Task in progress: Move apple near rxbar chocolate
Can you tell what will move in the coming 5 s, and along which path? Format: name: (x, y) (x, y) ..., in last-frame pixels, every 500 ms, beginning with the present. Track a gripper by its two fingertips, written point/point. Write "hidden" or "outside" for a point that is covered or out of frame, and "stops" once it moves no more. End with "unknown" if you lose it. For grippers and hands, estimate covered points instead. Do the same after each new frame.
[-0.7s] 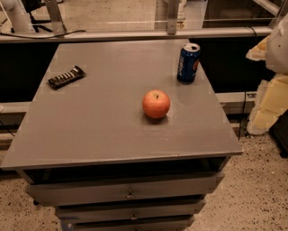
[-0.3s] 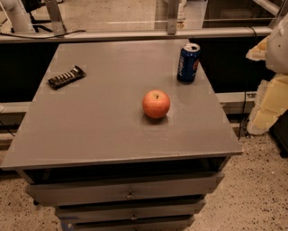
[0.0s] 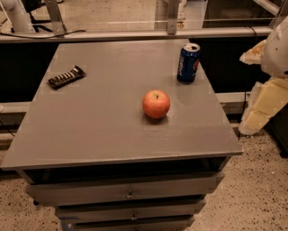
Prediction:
red apple: (156, 104) (156, 104) (156, 104) (156, 104) (156, 104) (156, 103) (157, 100) (151, 96) (146, 92) (137, 87) (118, 80)
robot gripper: (243, 129)/(241, 59) (208, 134)/(214, 73) (182, 133)/(193, 80) (164, 129)/(178, 81) (153, 124)/(169, 82) (147, 118)/(161, 84) (147, 109)/(155, 86) (142, 105)/(150, 82) (137, 101)/(144, 78) (127, 96)/(135, 73) (109, 88)/(117, 67)

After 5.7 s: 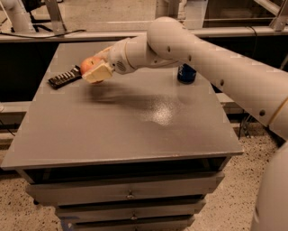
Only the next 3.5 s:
red apple: (94, 70) (88, 69) (86, 70) (86, 72) (89, 71) stops
robot gripper: (84, 77)/(93, 57) (78, 75)/(88, 57) (76, 76)/(86, 58) (76, 77)/(86, 59) (78, 76)/(90, 59) (84, 80)/(101, 56) (90, 84)/(112, 54) (94, 87)/(119, 52)

